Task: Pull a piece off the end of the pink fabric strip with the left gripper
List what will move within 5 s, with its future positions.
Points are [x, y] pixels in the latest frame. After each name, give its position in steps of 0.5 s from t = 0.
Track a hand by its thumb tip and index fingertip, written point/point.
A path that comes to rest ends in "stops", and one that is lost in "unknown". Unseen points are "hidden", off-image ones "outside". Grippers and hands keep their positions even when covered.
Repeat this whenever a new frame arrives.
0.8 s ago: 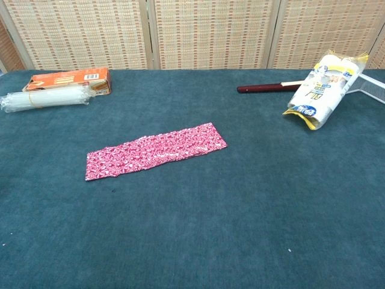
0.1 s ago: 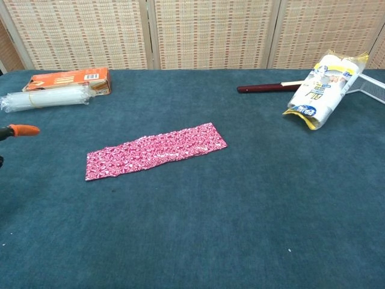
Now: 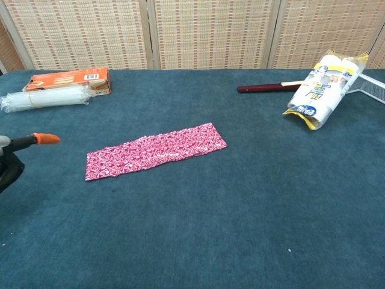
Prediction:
pink patterned card: [99, 164] [99, 164] [97, 165] [77, 168] [41, 184] [10, 201] stops
robot hand: [0, 188]/[60, 140] [25, 190]/[89, 152] [31, 195]/[97, 165] [12, 204]/[76, 173] [0, 195]/[53, 166] [0, 188]/[58, 142] [37, 187]/[105, 152] [35, 189]/[101, 167] [14, 189]/[80, 169] [24, 188]/[91, 159] [46, 196]/[114, 167]

